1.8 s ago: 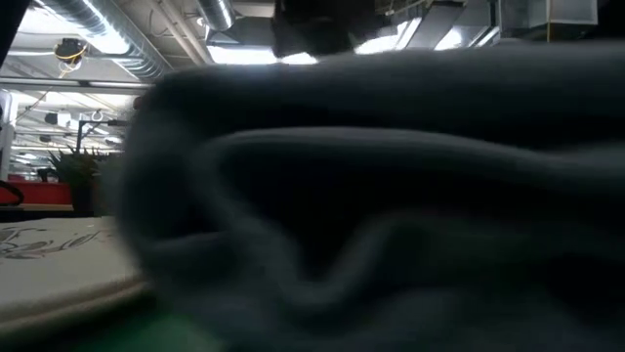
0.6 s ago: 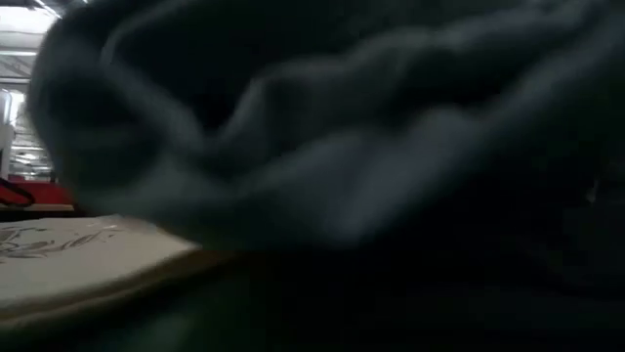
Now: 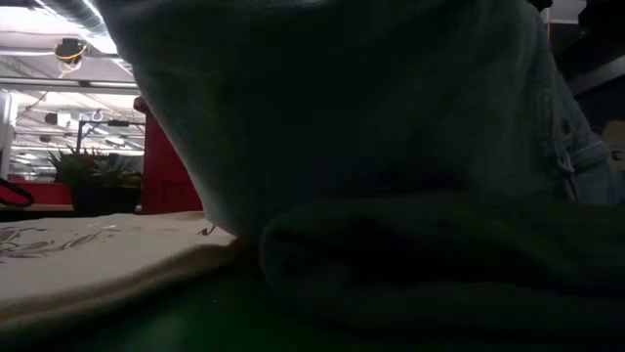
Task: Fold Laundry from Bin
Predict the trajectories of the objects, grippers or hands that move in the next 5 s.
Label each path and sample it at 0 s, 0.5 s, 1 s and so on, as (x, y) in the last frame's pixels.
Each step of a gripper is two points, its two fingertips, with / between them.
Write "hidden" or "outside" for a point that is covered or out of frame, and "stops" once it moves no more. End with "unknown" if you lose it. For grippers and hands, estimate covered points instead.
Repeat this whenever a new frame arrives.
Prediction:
light blue jeans: (361, 103) (356, 103) (356, 103) (356, 104) (356, 110) (359, 118) (391, 111) (439, 115) (461, 135) (466, 156) (471, 170)
folded dark green garment: (459, 269) (459, 269) (459, 269) (459, 269) (459, 269) (458, 270) (457, 268) (482, 261) (508, 255) (513, 254) (513, 254)
robot's left gripper: outside outside outside (194, 33)/outside (196, 112)/(142, 30) (218, 129)/(202, 101) (159, 39)/(157, 36) (283, 9)/(283, 7) (324, 77)/(325, 76) (332, 107)/(333, 107) (337, 143)/(338, 143)
robot's right gripper: (424, 68)/(421, 66) (429, 70)/(425, 68) (430, 70)/(426, 69) (433, 72)/(430, 71) (435, 73)/(431, 72) (435, 73)/(431, 72) (505, 68)/(499, 66) (559, 69)/(554, 68) (552, 68)/(550, 67) (528, 111)/(526, 109) (525, 128)/(524, 126)

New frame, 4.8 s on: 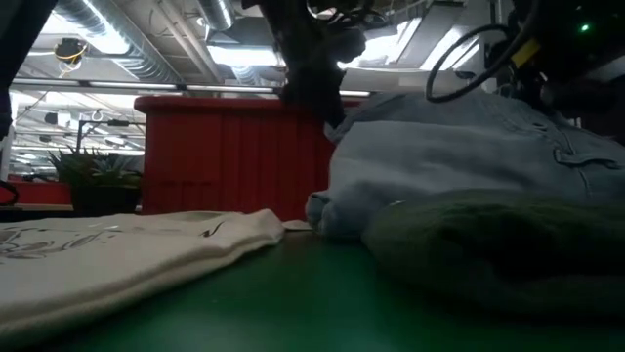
light blue jeans: (469, 168) (474, 172) (478, 176) (478, 179) (478, 181) (474, 190) (468, 199) (464, 207) (450, 208) (438, 209) (428, 210)
folded dark green garment: (513, 254) (514, 253) (516, 251) (516, 251) (516, 251) (519, 253) (524, 255) (535, 262) stops
folded cream printed shirt: (104, 263) (111, 264) (117, 266) (117, 266) (117, 266) (117, 266) (117, 266) (117, 266) (117, 266) (116, 266) (112, 263)
robot's left gripper: (336, 136)/(337, 136) (341, 141)/(342, 141) (332, 133)/(339, 136) (344, 125)/(353, 126) (365, 116)/(372, 112) (383, 161)/(392, 160) (372, 214)/(382, 219) (371, 230)/(381, 231) (378, 160)/(390, 150) (372, 162)/(384, 162) (331, 234)/(341, 240)
robot's right gripper: (527, 124)/(526, 122) (525, 140)/(523, 138) (527, 141)/(526, 139) (535, 140)/(528, 127) (545, 142)/(526, 129) (526, 118)/(505, 107) (495, 143)/(483, 129) (564, 232)/(542, 219) (542, 149)/(518, 140) (488, 134)/(474, 121) (538, 225)/(527, 210)

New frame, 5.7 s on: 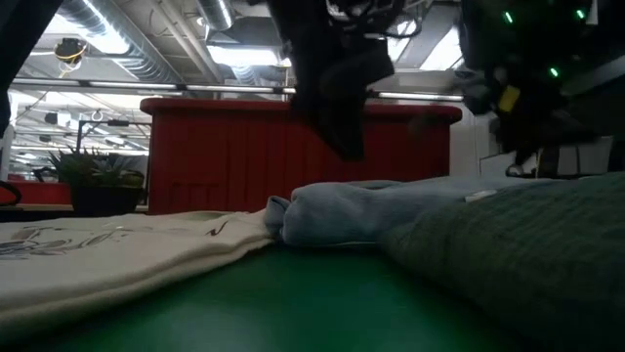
light blue jeans: (415, 211) (415, 211) (410, 212) (412, 210) (412, 210) (412, 210) (402, 217) stops
robot's left gripper: (350, 159)/(360, 159) (331, 179)/(340, 184) (314, 227)/(323, 233) (321, 172)/(328, 176) (332, 133)/(337, 132) (338, 171)/(341, 171) (308, 242)/(313, 247) (332, 128)/(340, 119) (260, 74)/(261, 64) (273, 142)/(278, 125) (281, 155)/(290, 141)
robot's right gripper: (521, 162)/(510, 150) (464, 177)/(456, 165) (491, 226)/(484, 211) (491, 175)/(480, 163) (478, 128)/(464, 120) (495, 161)/(473, 148) (529, 223)/(508, 207) (539, 151)/(516, 139) (579, 104)/(555, 95) outside/(613, 134) (623, 129)/(603, 130)

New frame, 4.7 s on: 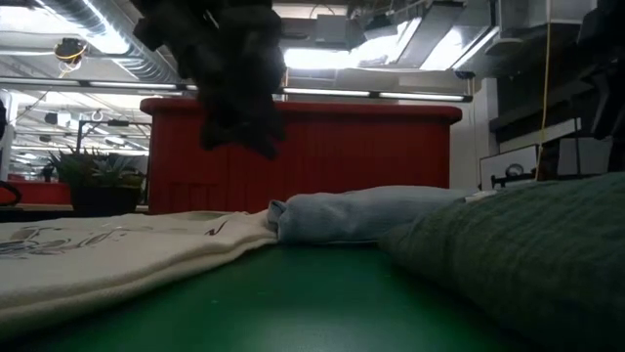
light blue jeans: (400, 215) (400, 215) (400, 215) (400, 215) (400, 215) (400, 215) (410, 216) (397, 214) (386, 213) stops
folded cream printed shirt: (106, 260) (106, 260) (106, 260) (106, 260) (106, 260) (106, 260) (106, 260) (100, 253) (96, 248) stops
robot's left gripper: (277, 156)/(285, 141) (282, 155)/(290, 141) (284, 157)/(297, 140) (281, 193)/(301, 178) (292, 237)/(314, 222) (294, 245)/(313, 233) (329, 220)/(330, 219) (286, 204)/(287, 204) stops
robot's right gripper: outside/(607, 132) (621, 104)/(601, 114) (611, 99)/(594, 110) (616, 96)/(594, 118) outside/(612, 123) outside/(604, 120) outside/(615, 124) outside (608, 203)/outside (562, 220)/(593, 241) (542, 221)/(569, 244)

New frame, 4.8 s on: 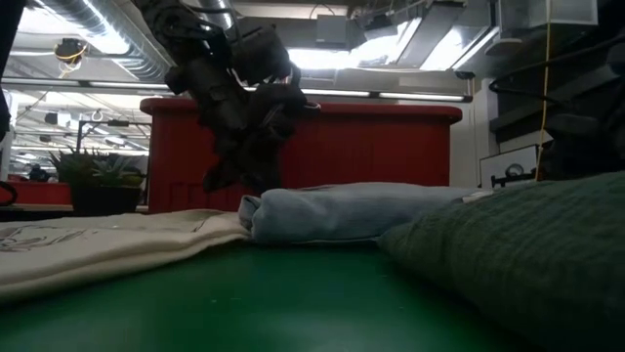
light blue jeans: (384, 213) (384, 213) (393, 204) (420, 176) (441, 142) (457, 111) (472, 81) (490, 67) (510, 69) (541, 78) (542, 96)
robot's left gripper: (283, 206)/(283, 206) (283, 206)/(283, 206) (288, 202)/(288, 202) (336, 129)/(336, 129) (360, 88)/(360, 88) (387, 29)/(387, 29) outside outside outside outside outside
robot's right gripper: (545, 223)/(575, 245) (544, 229)/(564, 246) (531, 230)/(532, 231) (492, 159)/(492, 161) (473, 101)/(473, 104) (472, 43)/(471, 46) outside outside outside outside outside

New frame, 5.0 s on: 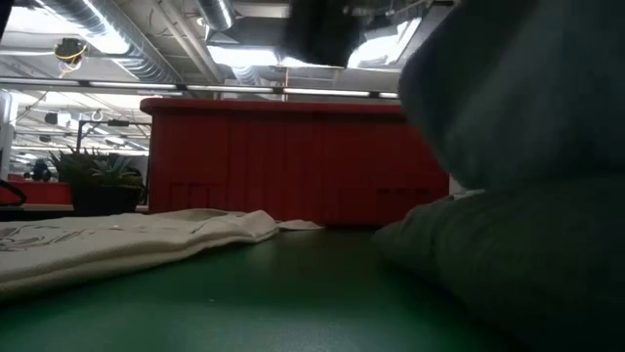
light blue jeans: (542, 96) (508, 108) (513, 110) (513, 120) (513, 122) (513, 122) (493, 136) (469, 153) (465, 157) stops
folded dark green garment: (532, 260) (529, 269) (529, 272) (529, 272) (529, 272) (529, 272) (511, 265) (488, 256) stops
robot's left gripper: outside (410, 110)/(420, 97) (398, 125)/(425, 89) (281, 141)/(291, 92) (390, 12)/outside outside (415, 199)/(427, 195) (356, 222)/(360, 227) (373, 155)/(379, 154) (415, 135)/(426, 130) (380, 235)/(388, 241)
robot's right gripper: outside outside outside outside outside outside outside outside outside/(623, 125) (568, 134)/(542, 121) (580, 228)/(555, 209)

